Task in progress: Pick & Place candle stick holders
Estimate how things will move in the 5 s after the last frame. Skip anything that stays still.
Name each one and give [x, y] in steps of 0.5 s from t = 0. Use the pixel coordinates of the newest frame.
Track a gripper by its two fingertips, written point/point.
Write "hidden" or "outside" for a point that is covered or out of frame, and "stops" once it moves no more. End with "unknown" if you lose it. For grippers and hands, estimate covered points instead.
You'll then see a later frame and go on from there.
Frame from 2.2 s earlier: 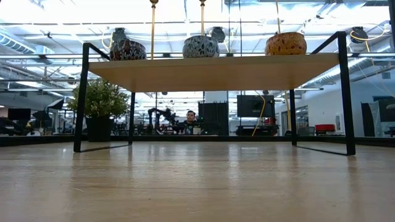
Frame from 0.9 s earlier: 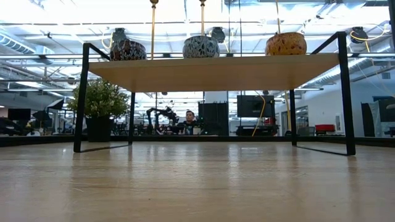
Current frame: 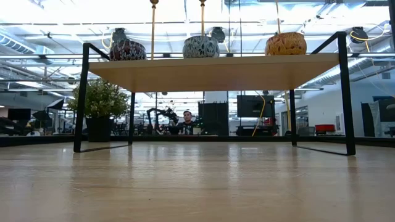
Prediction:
short gold candlestick holder: hidden hidden hidden hidden hidden hidden hidden hidden [256, 18] [262, 33] [264, 38]
robot's right gripper: outside outside outside outside outside outside outside outside [251, 14]/[252, 14] [258, 35]/[259, 35] [260, 40]/[260, 40]

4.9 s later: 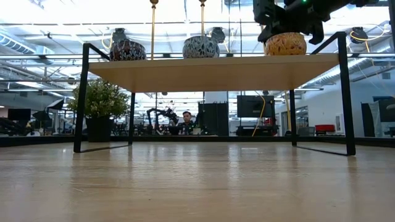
robot's right gripper: [260, 39]/[260, 40] [262, 45]/[262, 46] [262, 46]/[263, 47] [260, 49]/[261, 49] [258, 49]/[259, 50] [255, 49]/[259, 51] [255, 42]/[261, 46] [264, 30]/[270, 32] [277, 5]/[283, 9] outside outside

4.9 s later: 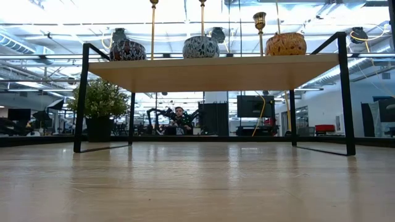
robot's right gripper: outside outside [247, 2]/[247, 2] [267, 3]/[267, 3] [269, 7]/[269, 7] [273, 20]/[273, 20] [273, 53]/[273, 53] [267, 57]/[267, 57] [264, 57]/[264, 57] [261, 55]/[261, 55] [261, 55]/[261, 55]

